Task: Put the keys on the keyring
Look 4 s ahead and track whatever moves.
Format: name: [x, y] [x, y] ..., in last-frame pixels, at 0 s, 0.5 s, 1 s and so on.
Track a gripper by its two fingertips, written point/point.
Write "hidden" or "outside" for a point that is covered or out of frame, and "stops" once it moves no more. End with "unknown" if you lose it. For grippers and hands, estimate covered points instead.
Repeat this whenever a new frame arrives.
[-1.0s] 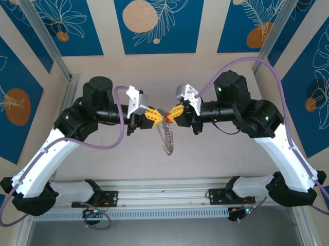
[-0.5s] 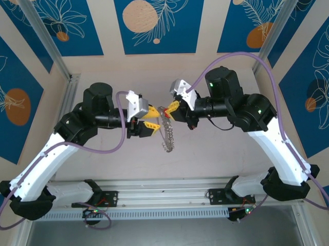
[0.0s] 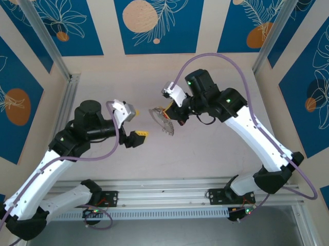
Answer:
metal key organizer with rings: [161, 120] [150, 132] [136, 136] [153, 140] [164, 140] [166, 140] stops
key with red tag: [165, 114] [152, 125] [148, 137] [170, 141] [182, 141] [186, 142] stops
robot's left gripper: [139, 114]/[148, 132] [126, 109]/[140, 121] [124, 108]/[139, 119] [125, 107]/[140, 118] [126, 107]/[141, 118] [127, 108]/[142, 119] [127, 109]/[142, 119] [111, 118]/[130, 123] [97, 121]/[115, 122]
robot's right gripper: [165, 112]/[166, 112] [153, 122]/[153, 122] [148, 132]/[148, 132] [169, 136]/[169, 136] [184, 138]/[184, 138] [186, 137]/[190, 137] [190, 124]/[202, 122] [210, 118]/[229, 119] [219, 122]/[235, 126]

